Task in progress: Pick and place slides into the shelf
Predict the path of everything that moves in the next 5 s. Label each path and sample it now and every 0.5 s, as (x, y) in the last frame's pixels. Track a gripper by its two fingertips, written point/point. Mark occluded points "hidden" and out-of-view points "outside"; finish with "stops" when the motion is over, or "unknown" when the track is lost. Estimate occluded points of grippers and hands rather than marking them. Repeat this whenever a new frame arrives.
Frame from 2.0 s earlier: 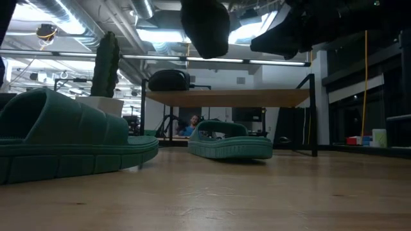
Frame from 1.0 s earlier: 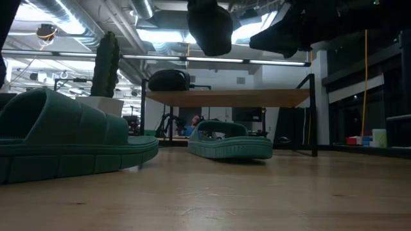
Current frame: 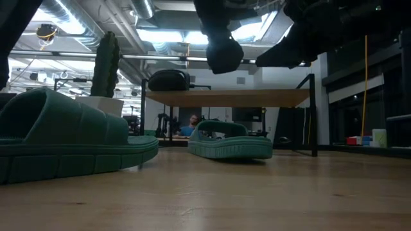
black slide sandal: (225, 54) (219, 67) (214, 76) (209, 78) (209, 79) (206, 80) stops
robot's left gripper: (222, 49)/(222, 49) (215, 61)/(215, 61) (212, 67)/(212, 67) (207, 70)/(207, 70) (205, 72)/(206, 72) (203, 78)/(203, 79) (203, 78)/(203, 78) (203, 79)/(203, 80) (203, 78)/(203, 82) (204, 72)/(204, 80) (206, 67)/(205, 75)

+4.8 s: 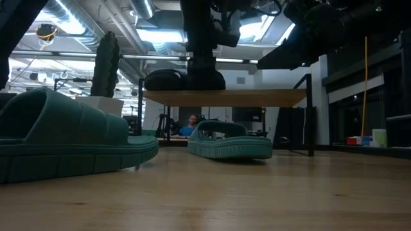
robot's left gripper: (206, 71)/(205, 79) (206, 63)/(206, 71) (201, 60)/(199, 68) (201, 48)/(199, 57) (185, 25)/(185, 34) (164, 4)/(168, 11) (141, 22)/(146, 30) (134, 12)/(138, 16) (133, 24)/(135, 27) (126, 35)/(126, 35) outside
robot's right gripper: (257, 70)/(256, 72) (257, 70)/(256, 72) (257, 70)/(256, 72) (257, 69)/(256, 72) (257, 69)/(255, 72) (256, 67)/(254, 68) (247, 26)/(244, 30) (243, 7)/(240, 11) (247, 5)/(243, 10) (253, 0)/(249, 6) outside

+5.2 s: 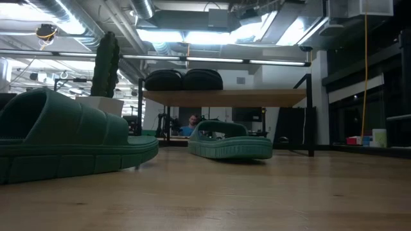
robot's left gripper: outside outside outside outside (6, 42)/(5, 42) (13, 50)/(9, 49) (26, 79)/outside (49, 112)/(21, 121) (48, 112)/(17, 117) (44, 91)/(7, 91) (34, 97)/outside

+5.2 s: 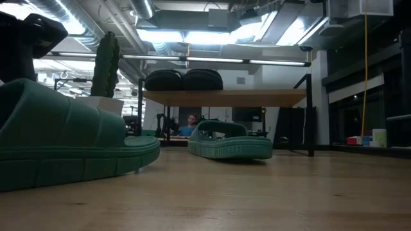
green slide sandal: (53, 140) (53, 140) (75, 100) (96, 59) (117, 19) (153, 21) (169, 24) (170, 26) (169, 26) (174, 25) (181, 23)
robot's left gripper: (33, 101)/outside (20, 108)/(0, 109) (16, 106)/(15, 106) (55, 64)/(54, 64) outside (157, 3)/(157, 3) (166, 18)/(166, 18) (167, 19)/(167, 19) (167, 17)/(167, 17) (165, 13)/(165, 13) (162, 7)/(162, 7)
robot's right gripper: outside outside outside outside outside outside outside outside (182, 10)/(190, 8) (189, 20)/(194, 17) (192, 21)/(197, 18)

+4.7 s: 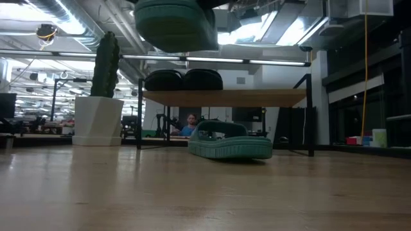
green slide sandal: (177, 24) (184, 23) (192, 22) (190, 22) (192, 23) (201, 19) (228, 2) (235, 13) (243, 25) (244, 42) (244, 62)
robot's left gripper: (163, 11)/(163, 11) (162, 3)/(162, 3) (163, 7)/(163, 7) (166, 12)/(166, 12) (166, 7)/(167, 8) outside outside outside (106, 3)/(106, 3) (116, 23)/(116, 23) (123, 41)/(123, 41)
robot's right gripper: (191, 20)/(195, 17) (193, 22)/(197, 18) (194, 21)/(197, 19) (195, 21)/(197, 19) (197, 23)/(198, 22) (204, 17)/(205, 16) outside (250, 10)/(250, 9) (246, 24)/(246, 24) (248, 41)/(248, 41) (243, 59)/(244, 59)

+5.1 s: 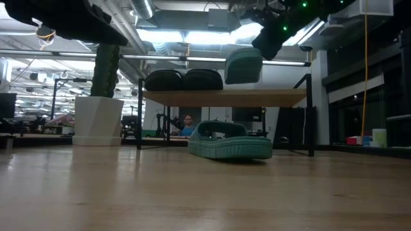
green slide sandal: (243, 66) (245, 73) (244, 77) (241, 79) stops
robot's right gripper: (245, 61)/(245, 61) (249, 69)/(249, 68) (246, 75)/(246, 74) (244, 79)/(244, 79) (242, 80)/(242, 80) (243, 83)/(244, 82) (242, 83)/(243, 82) (239, 82)/(240, 80) (237, 83)/(239, 79) (231, 71)/(234, 67) (234, 50)/(237, 48)

